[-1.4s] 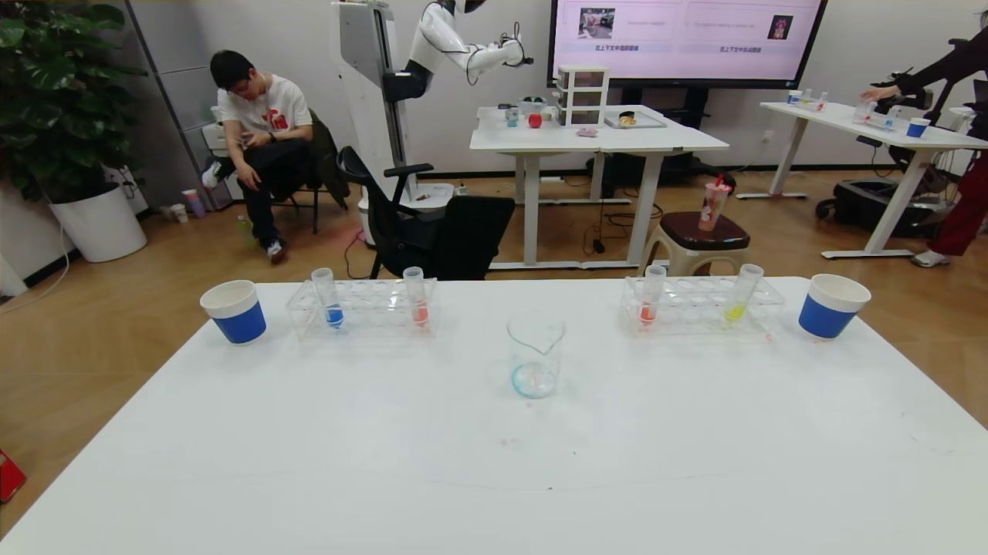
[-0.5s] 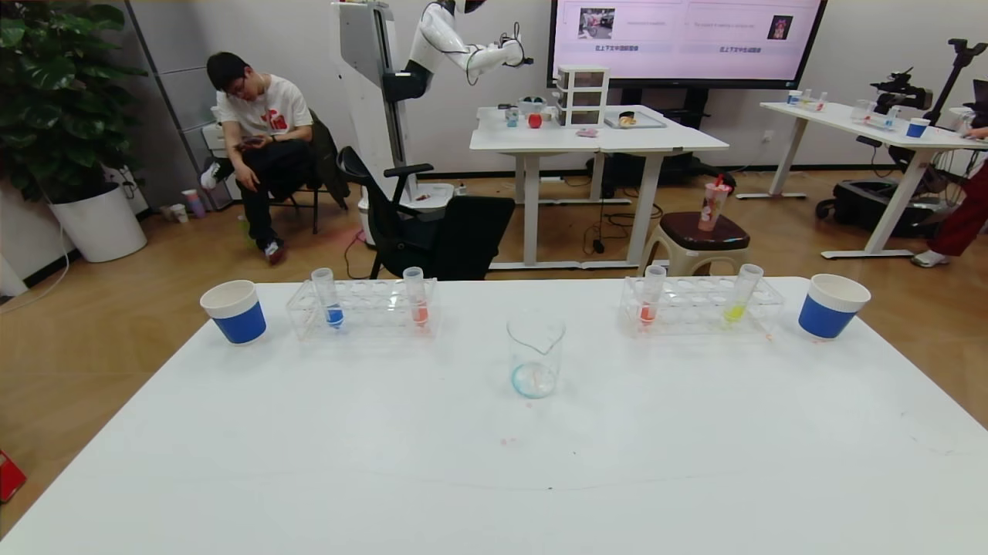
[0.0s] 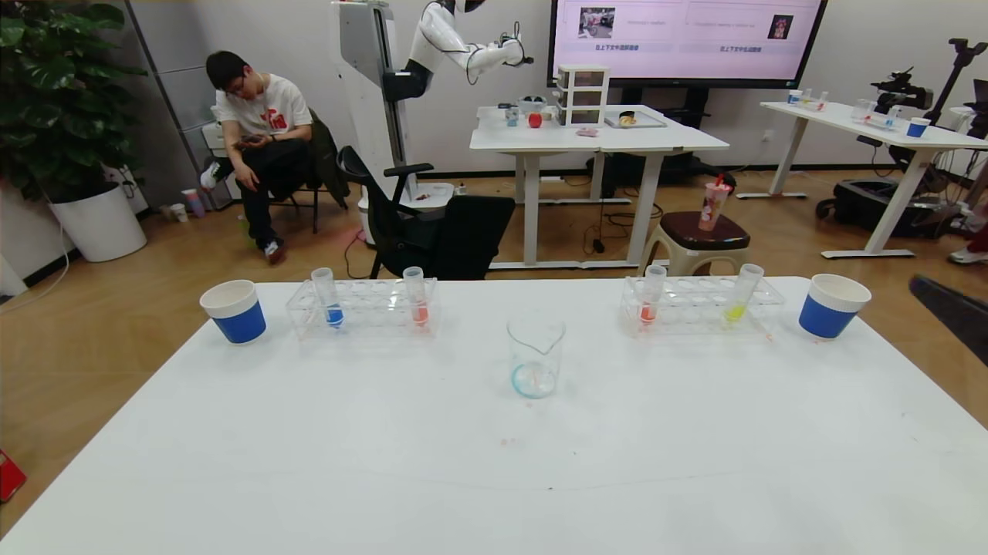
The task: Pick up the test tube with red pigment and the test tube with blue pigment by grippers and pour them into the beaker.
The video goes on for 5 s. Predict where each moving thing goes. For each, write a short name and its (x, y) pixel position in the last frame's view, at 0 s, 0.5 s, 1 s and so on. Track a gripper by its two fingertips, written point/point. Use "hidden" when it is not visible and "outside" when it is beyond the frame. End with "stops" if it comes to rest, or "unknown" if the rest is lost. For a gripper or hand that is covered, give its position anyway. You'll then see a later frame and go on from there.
test tube with red pigment: (651, 298) (651, 298) (651, 298) (651, 298) (651, 298) (653, 290) (648, 273) (637, 251) (614, 231) (584, 252) (570, 270)
robot's right gripper: (912, 265)/outside (711, 218)/(787, 212) (635, 251)/(697, 245) (618, 267)/(675, 262) (621, 271)/(669, 269) (640, 261)/(656, 260) (647, 239)/(663, 238) (642, 210)/(658, 209) (598, 199)/(612, 187) (565, 245)/(575, 228) (549, 266)/(557, 246)

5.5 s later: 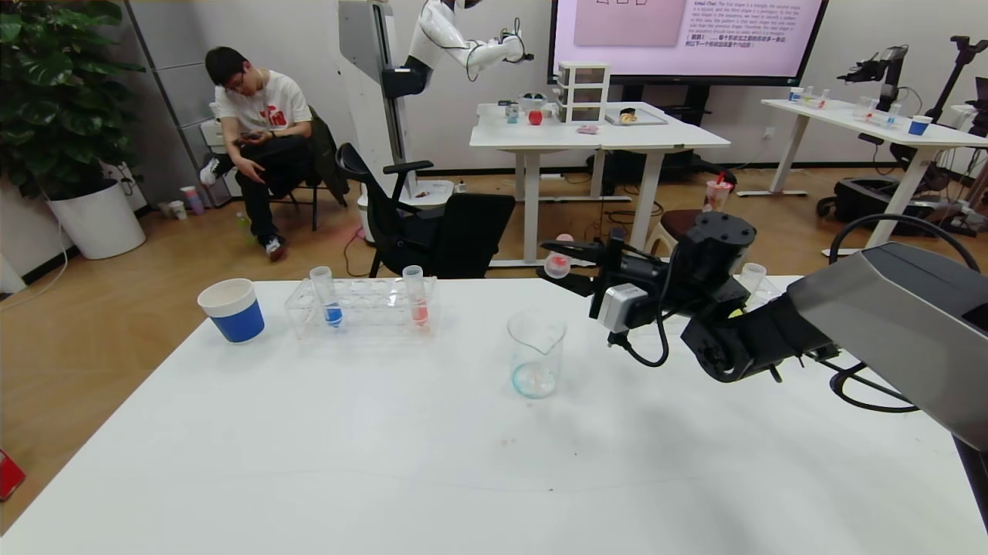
test tube with red pigment: (559, 257) (556, 263) (554, 268) (548, 269) (551, 264) (605, 188) (700, 190) (793, 203) (847, 231) (895, 259) (874, 275)
robot's right gripper: (537, 259)/(542, 240) (533, 268)/(537, 250) (533, 277)/(536, 262) (527, 284)/(528, 270) (530, 272)/(533, 256) (582, 152)/(598, 134) (686, 160)/(704, 158) (801, 169)/(822, 168) (909, 190)/(932, 192) (886, 226)/(908, 229) (855, 242)/(875, 244)

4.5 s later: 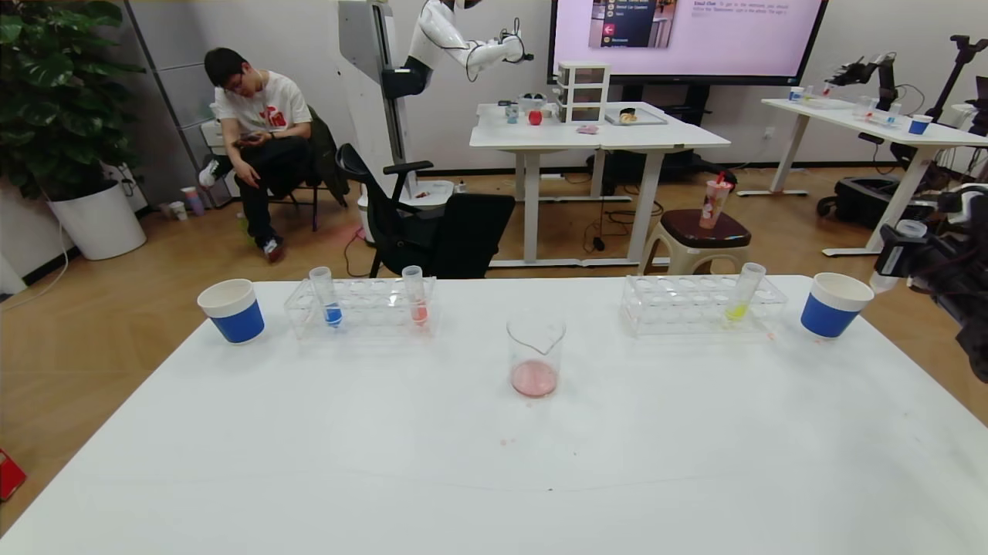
test tube with red pigment: (897, 257) (875, 274) (853, 290) (844, 299) stops
robot's right gripper: (888, 225)/(910, 227) (856, 241)/(876, 243) (835, 248)/(883, 252) (818, 232)/(889, 238) (738, 179)/(807, 178) (815, 108)/(905, 109) outside outside outside outside outside

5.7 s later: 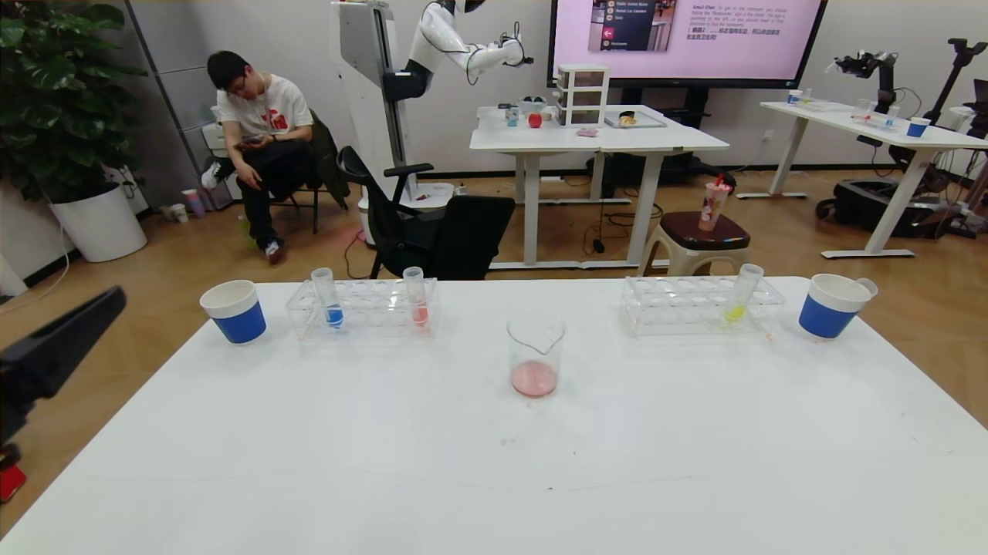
test tube with blue pigment: (329, 299) (329, 299) (329, 299) (329, 299) (329, 299) (329, 299) (325, 292) (316, 247) (360, 210) (432, 224) (505, 237)
robot's left gripper: (15, 294)/(137, 302) (197, 253)/(281, 256) (259, 293)/(327, 295) (281, 280)/(343, 279) (290, 275)/(349, 274) (314, 274)/(332, 274) (315, 271)/(331, 270) (303, 218)/(321, 217) (353, 178)/(371, 179) (477, 177)/(495, 187) (537, 215)/(549, 234)

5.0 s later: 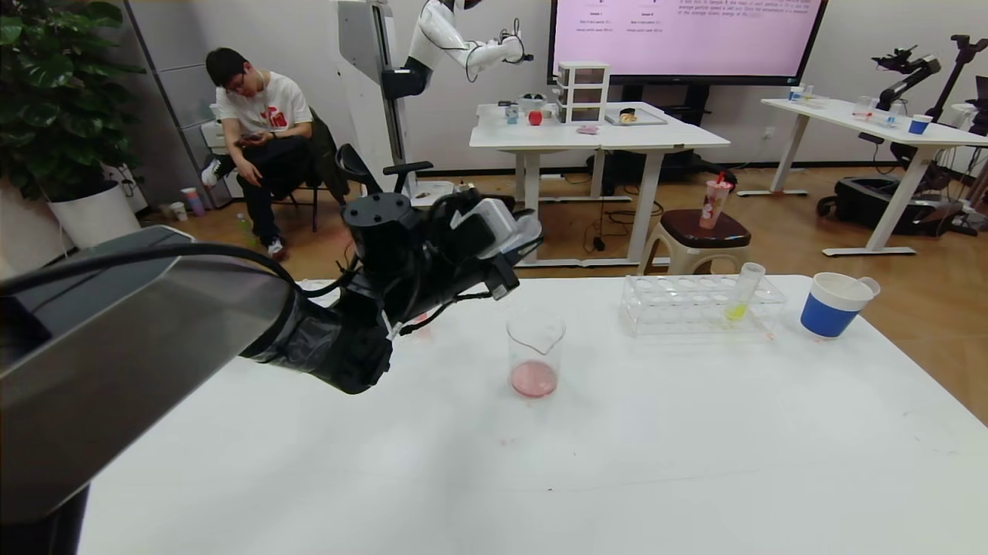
test tube with blue pigment: (505, 237) (520, 258) (520, 262) (519, 264) (518, 267) (516, 268) (517, 275) (516, 276) (514, 279) (510, 269) (505, 227)
robot's left gripper: (537, 215)/(549, 234) (557, 235)/(563, 257) (553, 245)/(556, 264) (555, 259)/(557, 277) (554, 261)/(555, 278) (553, 266)/(554, 282) (555, 274)/(556, 290) (555, 278)/(555, 293) (556, 283)/(556, 297) (556, 282)/(556, 296) (526, 196)/(535, 215)

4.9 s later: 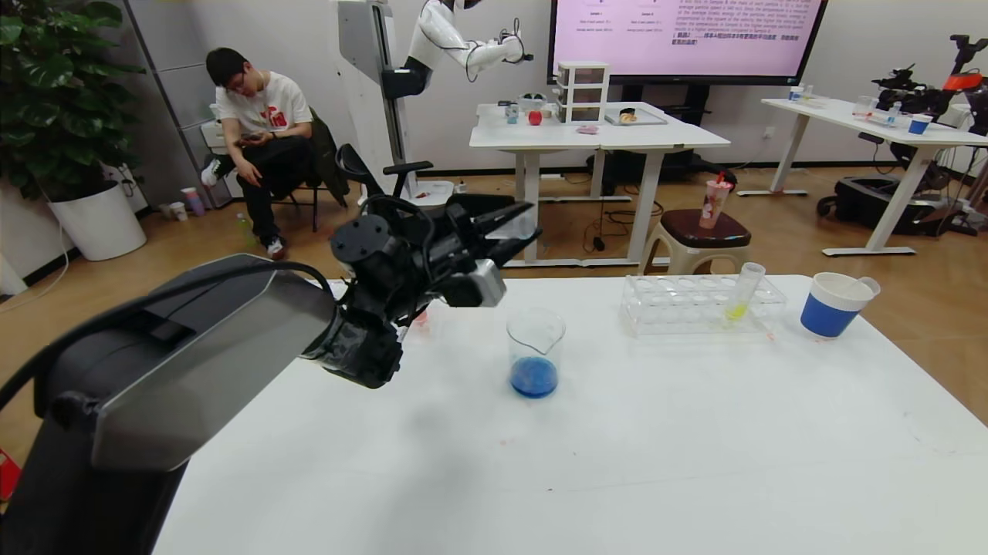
test tube with blue pigment: (505, 227) hidden (364, 206) (253, 211) (200, 232) (213, 261) (225, 290) (218, 254) (224, 258) (225, 267) (224, 275)
robot's left gripper: (537, 211)/(544, 230) (447, 160)/(468, 167) (353, 162)/(374, 163) (227, 165)/(248, 163) (187, 200)/(206, 198) (212, 240)/(229, 238) (215, 250)/(232, 248) (205, 221)/(222, 220) (211, 219)/(228, 218) (213, 249)/(230, 247) (213, 254)/(230, 253)

